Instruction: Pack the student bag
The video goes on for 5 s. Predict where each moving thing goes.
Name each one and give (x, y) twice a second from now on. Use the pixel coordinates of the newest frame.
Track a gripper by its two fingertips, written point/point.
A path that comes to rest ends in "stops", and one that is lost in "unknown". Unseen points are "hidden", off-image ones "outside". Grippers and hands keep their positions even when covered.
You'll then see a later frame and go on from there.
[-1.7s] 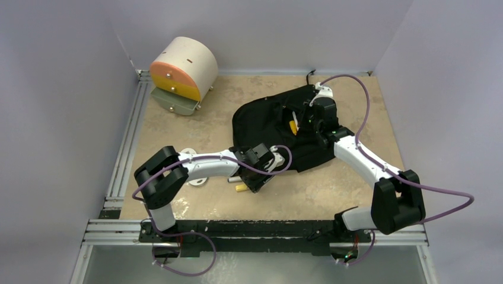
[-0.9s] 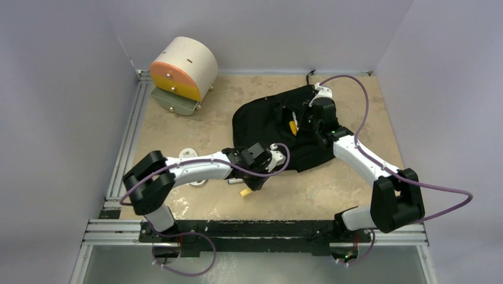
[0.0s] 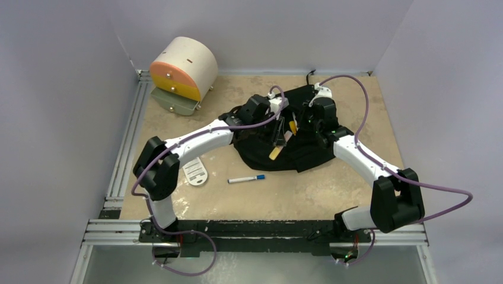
pink highlighter with yellow cap: (281, 146) (284, 139) (286, 135) (287, 129) (292, 122) stops
robot's left gripper: (281, 142)/(285, 144) (284, 137)/(288, 138) (287, 133)/(291, 133) (286, 125)/(291, 124) (293, 116)/(297, 114) (294, 117)/(299, 114) (289, 119)/(297, 115) (276, 121)/(284, 120) (248, 166)/(260, 172) (240, 169)/(253, 179) (242, 175)/(253, 184)

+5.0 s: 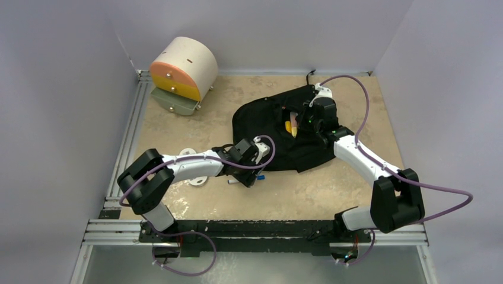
white marker with blue cap: (246, 180) (249, 185) (256, 192) (266, 179) (275, 155) (280, 145) (284, 135) (289, 127) (293, 124) stops
robot's left gripper: (242, 175)/(253, 184) (249, 181)/(251, 183) (258, 195)/(259, 197) (266, 177)/(268, 179) (279, 151)/(281, 152) (282, 139)/(283, 139) (286, 132)/(288, 132) (291, 121)/(293, 121) (297, 117)/(298, 116) (294, 118)/(300, 117) (289, 118)/(294, 117)

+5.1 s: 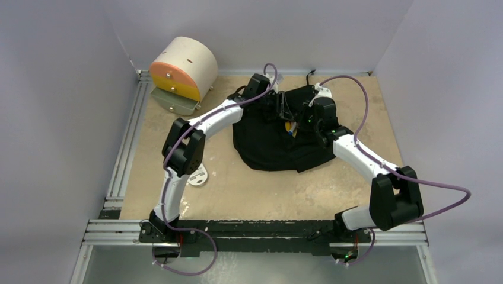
robot's left gripper: (288, 120)/(293, 119) (290, 131)/(294, 130) (295, 129)/(298, 128) (284, 131)/(287, 131) (263, 121)/(272, 121) (264, 121)/(274, 121) (259, 117)/(269, 116) (256, 119)/(266, 118) (257, 119)/(266, 117) (258, 119)/(267, 118) (258, 123)/(267, 122)
robot's right gripper: (295, 118)/(295, 118) (295, 118)/(295, 118) (295, 118)/(295, 118) (295, 119)/(295, 119) (288, 121)/(288, 121) (281, 127)/(283, 126) (278, 122)/(286, 122) (278, 99)/(289, 101) (277, 102)/(284, 106) (277, 104)/(282, 108) (273, 104)/(277, 107)

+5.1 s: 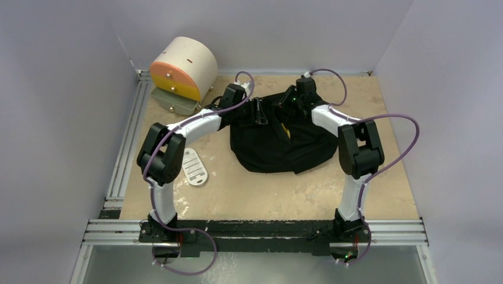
robot's left gripper: (258, 123)/(267, 122) (257, 122)/(265, 121) (257, 111)/(268, 104) (261, 113)/(273, 104) (264, 113)/(276, 104) (268, 113)/(274, 109) stops
robot's right gripper: (273, 104)/(276, 106) (275, 103)/(275, 103) (276, 104)/(276, 104) (276, 105)/(276, 105) (276, 106)/(276, 106) (275, 106)/(277, 108) (274, 106)/(276, 107) (274, 107)/(274, 107) (277, 113)/(277, 113) (279, 113)/(279, 113) (281, 110)/(287, 114)

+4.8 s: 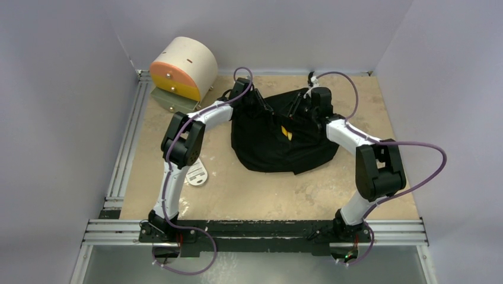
robot's right gripper: (280, 111)/(285, 113) (280, 111)/(287, 116) (276, 111)/(282, 116) (274, 113)/(278, 116) (276, 116)/(276, 116) (278, 115)/(278, 115) (282, 118)/(282, 118) (287, 126)/(287, 126) (293, 127)/(293, 127) (288, 111)/(291, 112) (280, 115)/(286, 119)

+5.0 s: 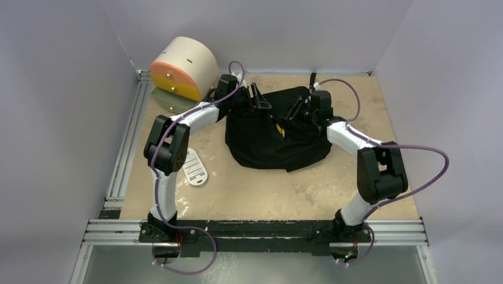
robot's left gripper: (262, 112)/(271, 107) (265, 113)/(274, 109) (266, 110)/(267, 109) (261, 105)/(262, 104) stops
robot's right gripper: (279, 116)/(285, 120) (281, 119)/(287, 123) (285, 123)/(286, 123) (282, 128)/(283, 128) (273, 130)/(275, 129) (268, 128)/(271, 127) (272, 115)/(278, 116) (273, 104)/(281, 103) (271, 113)/(274, 105) (273, 120)/(274, 112) (269, 122)/(270, 113)

